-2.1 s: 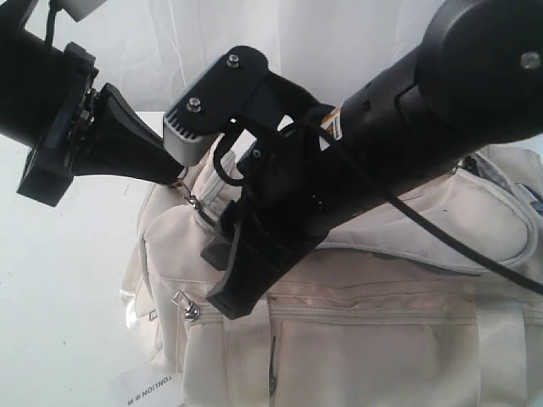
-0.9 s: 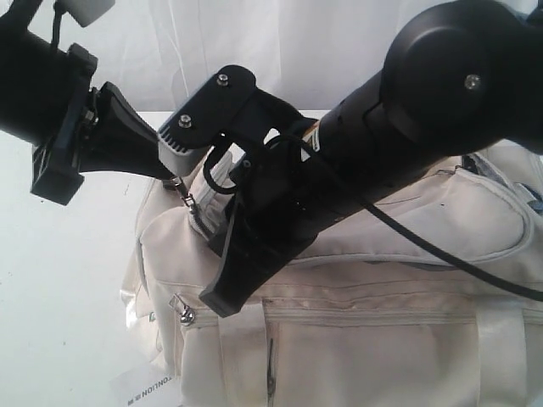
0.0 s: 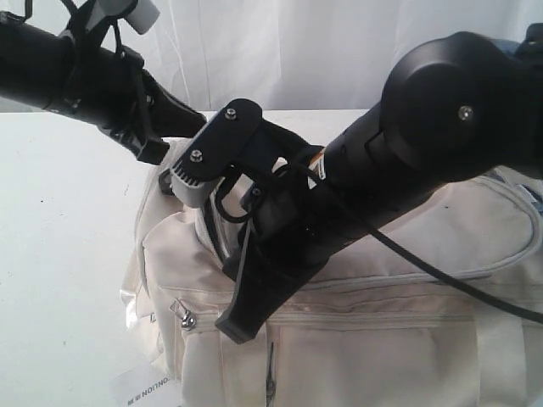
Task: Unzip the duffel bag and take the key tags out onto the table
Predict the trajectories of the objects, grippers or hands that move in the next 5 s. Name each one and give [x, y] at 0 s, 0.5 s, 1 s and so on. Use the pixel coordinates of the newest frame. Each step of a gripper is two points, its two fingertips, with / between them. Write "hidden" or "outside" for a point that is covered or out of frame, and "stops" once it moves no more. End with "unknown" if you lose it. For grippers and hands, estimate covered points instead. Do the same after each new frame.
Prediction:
cream duffel bag: [341, 273] [341, 273] [341, 273] [341, 273] [341, 273] [341, 273] [341, 267] [342, 237] [341, 254] [341, 271] [341, 271]
left gripper: [204, 131]/[206, 121] [204, 112]/[210, 103] [210, 105]/[216, 93] [196, 129]/[195, 83] [234, 201]/[237, 169] [279, 261]/[288, 250] [295, 216]/[306, 204] [284, 118]/[293, 109] [238, 111]/[247, 93] [252, 134]/[260, 119] [283, 235]/[295, 225]
right gripper: [225, 270]/[232, 257] [226, 271]/[232, 258] [231, 281]/[242, 254] [327, 226]/[351, 171] outside outside outside outside outside outside outside

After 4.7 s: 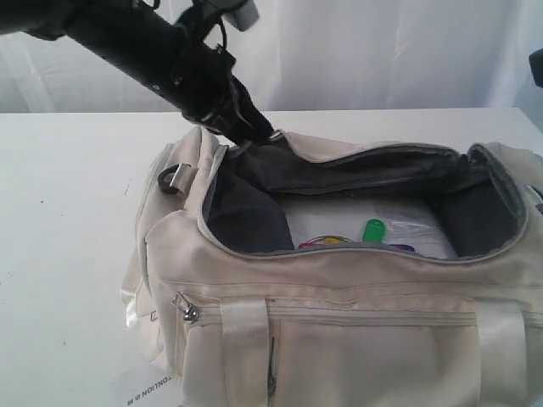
ring of colourful key tags: [358, 261] [362, 266] [362, 267] [359, 267] [359, 266] [357, 261] [333, 229] [243, 167] [136, 135] [108, 188] [103, 239]
left gripper: [264, 142]/[271, 133] [297, 298]/[311, 286] [314, 328]/[330, 316] [321, 273]/[335, 263] [329, 250]/[341, 241] [339, 239]/[352, 230] [328, 185]/[342, 175] [239, 111]/[252, 100] [128, 71]/[138, 60] [114, 132]/[124, 122] [126, 196]/[136, 186]

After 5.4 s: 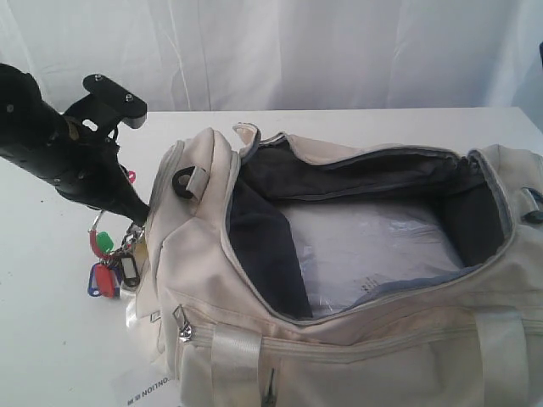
ring of colourful key tags: [116, 253] [105, 271] [94, 281] stops
left gripper: [142, 223]/[149, 213] [148, 235]/[154, 225] [132, 238]/[144, 221] [87, 213]/[110, 176] outside outside outside outside outside outside outside

